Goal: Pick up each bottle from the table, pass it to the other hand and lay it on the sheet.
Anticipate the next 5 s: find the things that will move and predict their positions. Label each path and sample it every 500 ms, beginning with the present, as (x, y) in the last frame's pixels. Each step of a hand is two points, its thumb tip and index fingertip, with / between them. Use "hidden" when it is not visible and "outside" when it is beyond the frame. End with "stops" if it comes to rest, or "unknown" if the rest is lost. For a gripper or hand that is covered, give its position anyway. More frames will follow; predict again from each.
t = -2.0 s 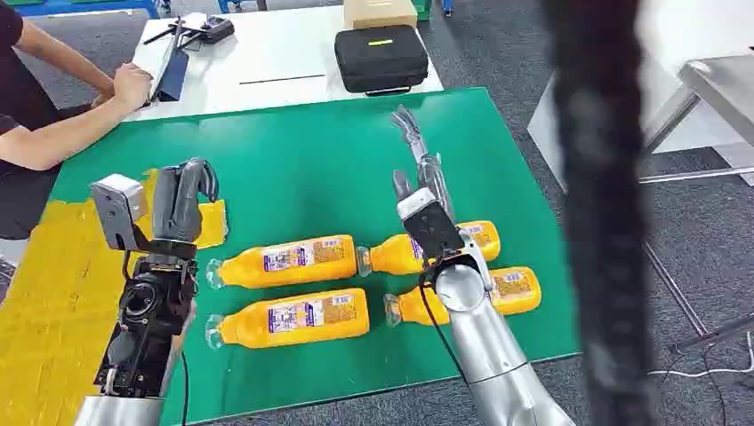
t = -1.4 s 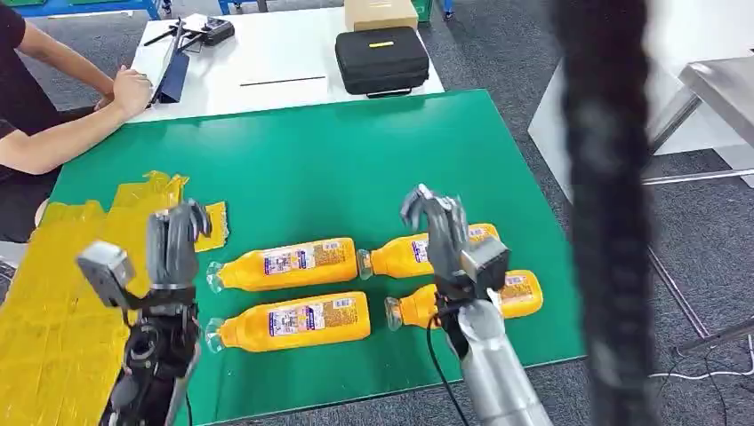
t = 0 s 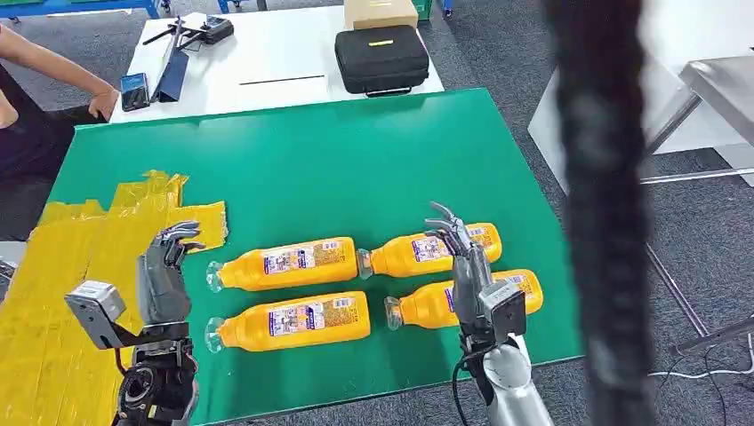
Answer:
orange detergent bottle: (467, 300) (467, 300) (467, 300) (467, 300) (467, 300) (467, 300) (467, 300) (466, 301) (466, 303) (454, 308) (442, 314)
left robot hand: (158, 245)/(197, 225) (123, 272)/(140, 213) (124, 271)/(143, 212) (126, 267)/(147, 212) (126, 265)/(148, 211) (125, 265)/(148, 212) (127, 262)/(151, 211) (130, 254)/(153, 205) (132, 246)/(155, 199) (126, 248)/(154, 202) (124, 266)/(138, 215)
right robot hand: (457, 257)/(430, 202) (455, 330)/(478, 229) (456, 332)/(483, 237) (481, 330)/(501, 234) (479, 331)/(489, 248) (481, 331)/(487, 266) (481, 330)/(490, 267) (482, 327)/(486, 270) (484, 324)/(482, 273) (485, 328)/(469, 284) (514, 301)/(511, 254)

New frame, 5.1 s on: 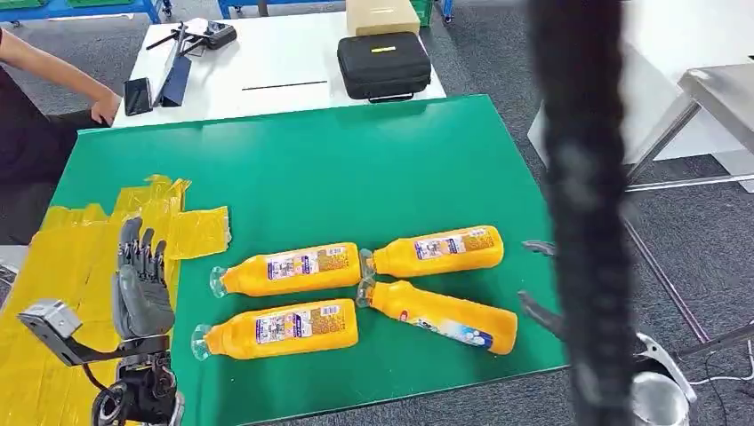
orange detergent bottle: (441, 315) (441, 315) (441, 315) (441, 315) (441, 315) (441, 315) (432, 315) (426, 316) (528, 247) (443, 145) (338, 153)
left robot hand: (125, 269)/(134, 218) (180, 258)/(144, 207) (197, 255)/(145, 207) (194, 257)/(143, 209) (191, 256)/(139, 210) (190, 252)/(138, 207) (190, 252)/(138, 207) (190, 257)/(140, 213) (173, 271)/(119, 226) (194, 246)/(164, 192) (206, 233)/(181, 193)
right robot hand: (521, 294)/(523, 245) (498, 285)/(501, 248) (439, 314)/(455, 228) (435, 326)/(426, 262) (450, 338)/(462, 273) (461, 347)/(472, 292) (462, 349)/(467, 305) (461, 354)/(463, 309) (526, 312)/(554, 277) (441, 216)/(483, 181) (362, 214)/(387, 172)
human hand on the left: outside outside outside outside outside outside (49, 102)/(44, 125) (14, 188)/(54, 177) (46, 137)/(68, 145) (51, 117)/(65, 126) outside

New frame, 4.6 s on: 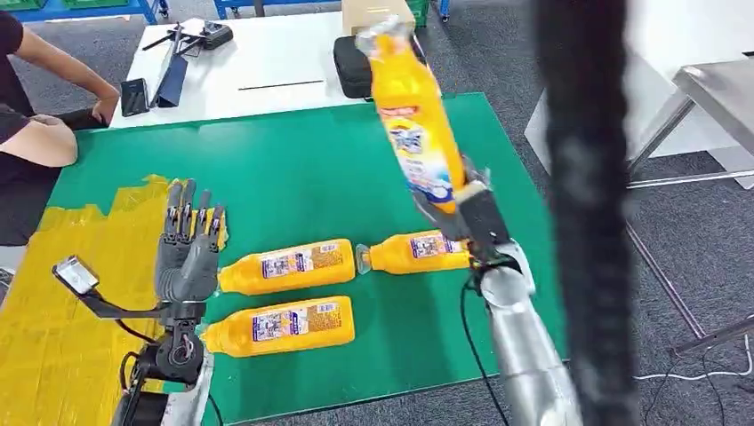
orange detergent bottle: (415, 124) (319, 161) (224, 198) (199, 230) (192, 243) (192, 247) (193, 245) (93, 244) (66, 251) (132, 262) (148, 269)
left robot hand: (200, 239)/(177, 182) (208, 232)/(181, 195) (216, 225)/(186, 208) (211, 236)/(187, 199) (209, 242)/(184, 202) (210, 245)/(187, 212) (209, 243)/(188, 216) (124, 238)/(83, 222) (102, 251)/(64, 226) (159, 275)/(148, 225) (174, 282)/(166, 231)
right robot hand: (416, 194)/(459, 159) (348, 219)/(369, 175) (280, 245)/(278, 192) (249, 275)/(251, 218) (242, 281)/(244, 226) (243, 282)/(243, 229) (252, 292)/(252, 233) (306, 261)/(310, 204) (331, 251)/(335, 195) (320, 275)/(318, 215) (299, 335)/(280, 260)

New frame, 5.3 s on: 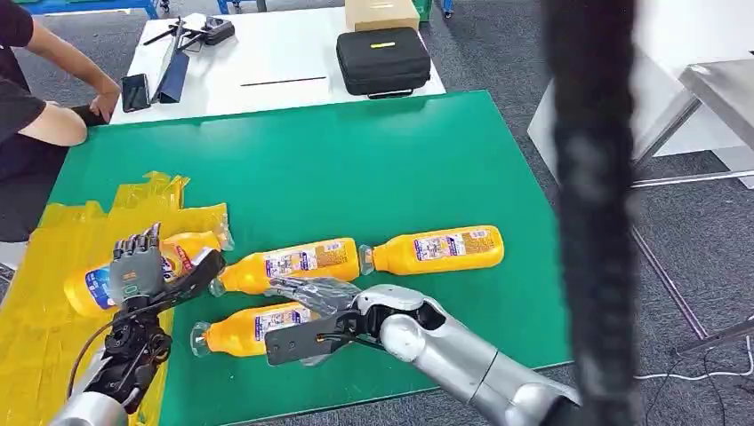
orange detergent bottle: (144, 269) (141, 272) (145, 266) (145, 266) (146, 260) (149, 230) (134, 103) (152, 92) stops
orange detergent bottle: (280, 330) (284, 326) (288, 328) (281, 328) (285, 312) (322, 261) (345, 219) (327, 194) (276, 207) (225, 220) (183, 233)
left robot hand: (174, 280)/(158, 224) (165, 266)/(148, 218) (148, 221)/(110, 191) (112, 209)/(89, 176) (93, 220)/(94, 193) (64, 243)/(43, 226) (96, 251)/(45, 226) (148, 263)/(135, 208) (168, 253)/(152, 202) (189, 242)/(168, 197) (202, 235)/(180, 194)
right robot hand: (302, 361)/(266, 284) (309, 358)/(297, 298) (311, 357)/(312, 298) (304, 355)/(308, 300) (313, 345)/(317, 289) (360, 318)/(357, 252) (373, 287)/(384, 213) (353, 262)/(365, 186) (313, 266)/(320, 197) (273, 270)/(274, 208) (240, 275)/(235, 218)
human hand on the left: outside outside outside outside (111, 137)/(135, 154) (124, 203)/(124, 226) (127, 117)/(152, 130) (137, 102)/(141, 114) outside outside outside

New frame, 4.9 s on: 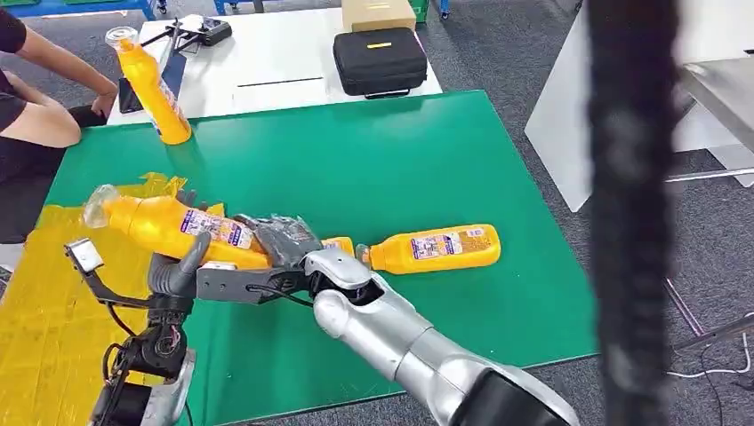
orange detergent bottle: (185, 231) (175, 241) (156, 240) (124, 222) (78, 174) (127, 205) (153, 237) (153, 239) (155, 247) stops
left robot hand: (205, 234)/(181, 192) (188, 239)/(176, 204) (171, 233)/(153, 208) (154, 211)/(104, 200) (94, 200)/(73, 135) (163, 219)/(139, 164) (172, 245)/(160, 192) (177, 244)/(166, 194) (244, 199)/(198, 159) (233, 170)/(199, 137) (204, 162)/(186, 130)
right robot hand: (242, 273)/(237, 217) (233, 282)/(229, 224) (244, 267)/(245, 203) (282, 218)/(299, 141) (318, 185)/(330, 121) (307, 239)/(304, 161) (317, 294)/(295, 226) (325, 291)/(306, 225) (323, 291)/(304, 229) (319, 299)/(305, 244) (324, 298)/(319, 249)

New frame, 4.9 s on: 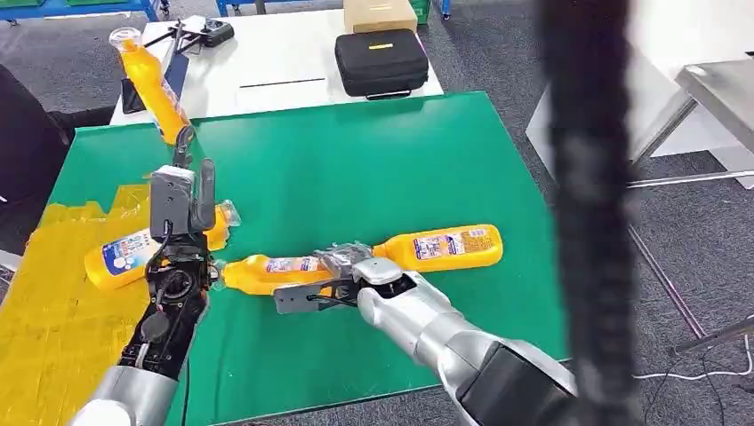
orange detergent bottle: (159, 246) (159, 246) (159, 246) (159, 246) (159, 246) (159, 246) (159, 246) (159, 246) (153, 202) (146, 148) (141, 115)
orange detergent bottle: (287, 273) (304, 251) (328, 195) (340, 135) (281, 149) (231, 176) (205, 200) (195, 216) (175, 207) (150, 192) (135, 182)
orange detergent bottle: (432, 249) (453, 246) (466, 244) stops
left robot hand: (209, 161)/(188, 128) (183, 163)/(178, 136) (117, 172)/(114, 148) (111, 186)/(107, 158) (186, 198)/(175, 167) (218, 199)/(196, 172) (216, 198)/(203, 167) (212, 208)/(203, 175) (200, 200)/(180, 173) (187, 186)/(152, 166) (179, 178)/(135, 162)
right robot hand: (320, 300)/(315, 252) (338, 290)/(337, 240) (352, 249)/(363, 199) (352, 203)/(376, 150) (311, 213)/(324, 156) (273, 231)/(278, 174) (250, 253)/(256, 194) (244, 267)/(248, 207) (257, 264)/(264, 205) (273, 256)/(285, 199) (283, 252)/(298, 195)
human hand on the left: outside outside outside outside outside outside outside (108, 213)/(105, 255) (115, 188)/(121, 222) (123, 157)/(141, 181) (127, 138)/(153, 157)

